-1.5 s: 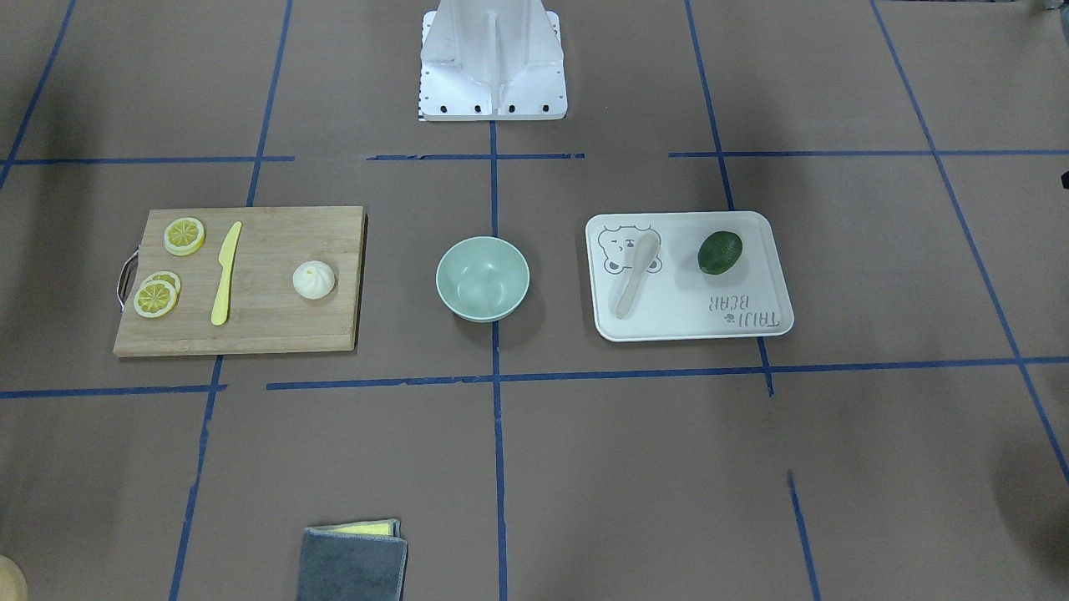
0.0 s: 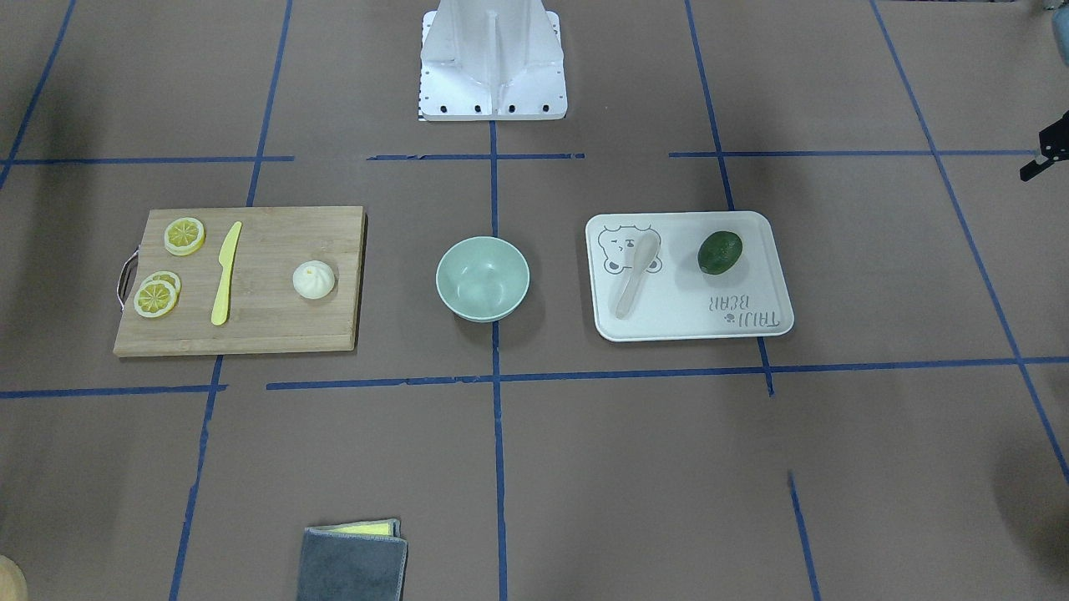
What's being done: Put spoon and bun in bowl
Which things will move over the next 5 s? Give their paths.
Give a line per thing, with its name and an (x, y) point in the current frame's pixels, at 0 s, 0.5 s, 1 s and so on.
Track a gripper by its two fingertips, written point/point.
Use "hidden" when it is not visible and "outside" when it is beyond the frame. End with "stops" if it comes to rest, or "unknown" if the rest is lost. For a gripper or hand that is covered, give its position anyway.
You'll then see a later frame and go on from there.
white spoon: (638, 272) (638, 272) (638, 272) (638, 272) (638, 272) (638, 272) (626, 272) (593, 277) (543, 285) (494, 293) (477, 297)
robot's left gripper: outside/(1024, 179) (965, 228)/(914, 191) (777, 263)/(727, 228) (663, 279)/(615, 247) (660, 292)/(615, 263) (652, 290)/(613, 264) (629, 277)/(625, 274) (605, 270)/(601, 268) (526, 263)/(522, 261) (483, 286)/(478, 284) (499, 297)/(473, 288)
robot's right gripper: outside outside outside outside outside outside outside outside (50, 162)/outside (140, 184)/(83, 198) (223, 203)/(165, 210)

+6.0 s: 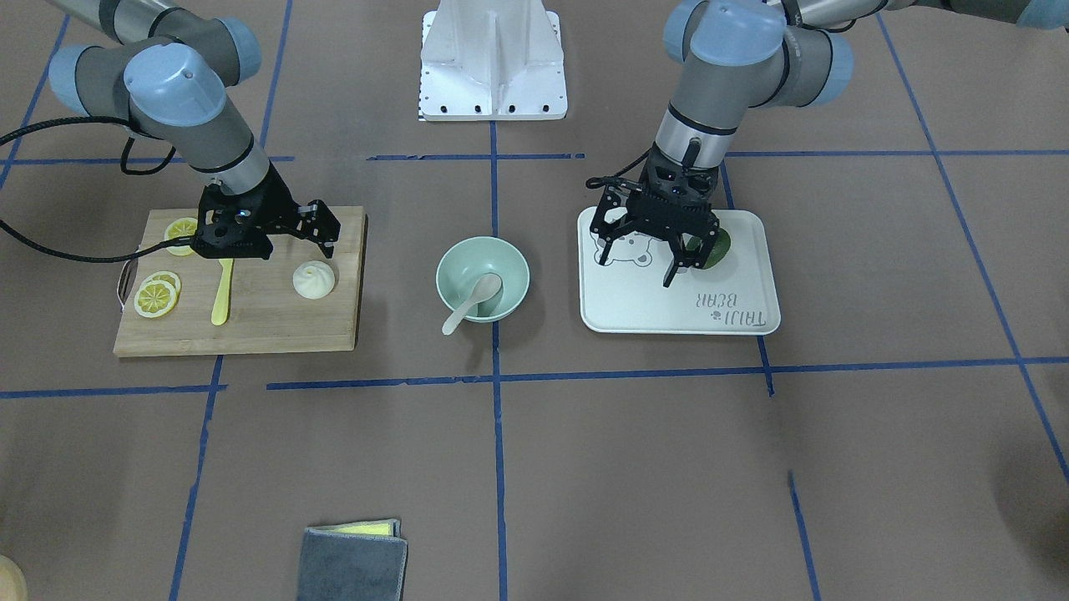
white bun: (312, 279) (312, 279) (313, 279) (315, 282) (338, 285) (407, 274) (456, 266) (477, 264) (489, 262) stops
robot's left gripper: (660, 284)/(603, 264) (673, 279)/(614, 258) (675, 279)/(615, 259) (676, 281)/(616, 261) (677, 280)/(617, 260) (701, 270)/(641, 249) (727, 269)/(665, 246) (733, 277)/(671, 255) (785, 291)/(719, 269) (1005, 284)/(926, 258) outside/(1056, 229)
robot's right gripper: (327, 255)/(270, 256) (339, 261)/(283, 262) (338, 269)/(288, 270) (332, 275)/(298, 276) (341, 278)/(333, 279) (410, 268)/(402, 268) (468, 256)/(462, 256) (490, 248)/(467, 249) (472, 263)/(415, 261) (305, 251)/(248, 246) (98, 255)/(34, 252)

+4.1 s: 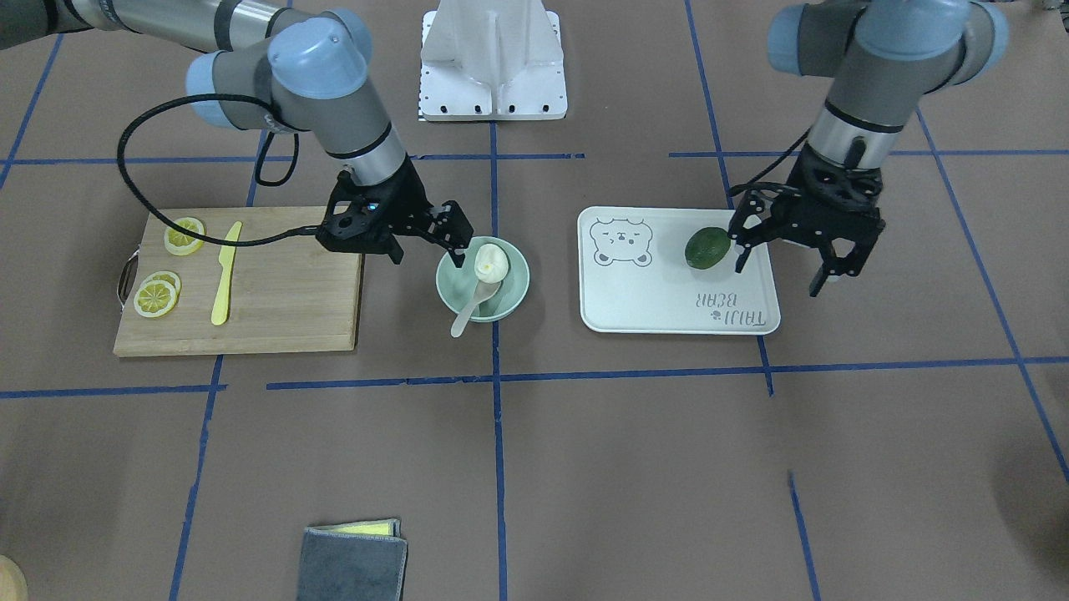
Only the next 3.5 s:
robot's left gripper: (810, 293)/(743, 271) (1047, 280)/(965, 255) outside/(1056, 225) outside/(1051, 214) outside/(1060, 202) outside/(1058, 195) outside/(1048, 194) outside/(1046, 195)
robot's right gripper: (457, 265)/(400, 262) (268, 250)/(212, 246) (69, 254)/(3, 252) outside outside outside stops

